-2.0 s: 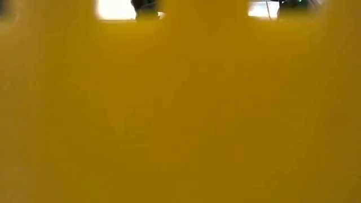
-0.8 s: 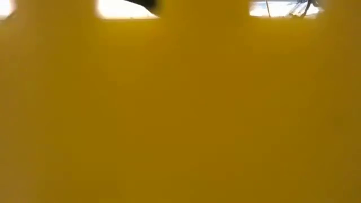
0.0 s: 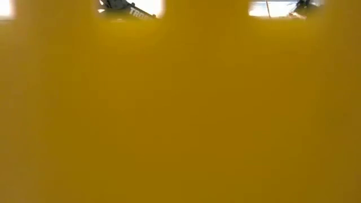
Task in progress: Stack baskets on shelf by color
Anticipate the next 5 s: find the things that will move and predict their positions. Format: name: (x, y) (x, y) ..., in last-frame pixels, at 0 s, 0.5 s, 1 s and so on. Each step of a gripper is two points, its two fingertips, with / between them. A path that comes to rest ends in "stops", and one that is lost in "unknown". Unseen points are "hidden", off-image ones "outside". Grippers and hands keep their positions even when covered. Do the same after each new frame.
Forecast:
grey plastic basket: hidden hidden hidden hidden hidden hidden (275, 23) (271, 13) (268, 9) (264, 6) (259, 3)

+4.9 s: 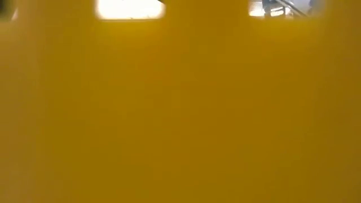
grey plastic basket: (259, 3) hidden hidden (195, 8) (191, 10) (189, 11) (189, 13) (189, 14) (189, 17) hidden hidden
left gripper: outside outside (165, 10)/(168, 7) (149, 7)/(152, 5) (134, 17)/(138, 16) (131, 21)/(135, 20) (132, 22)/(135, 21) (131, 24)/(135, 23) (130, 24)/(134, 23) (128, 27)/(133, 25) (127, 28)/(132, 27)

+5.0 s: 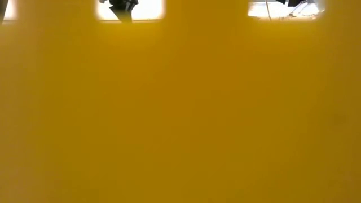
left gripper: (127, 28)/(132, 27) (142, 22)/(147, 21) (155, 21)/(160, 19) (158, 31)/(164, 29) outside outside outside outside outside outside outside

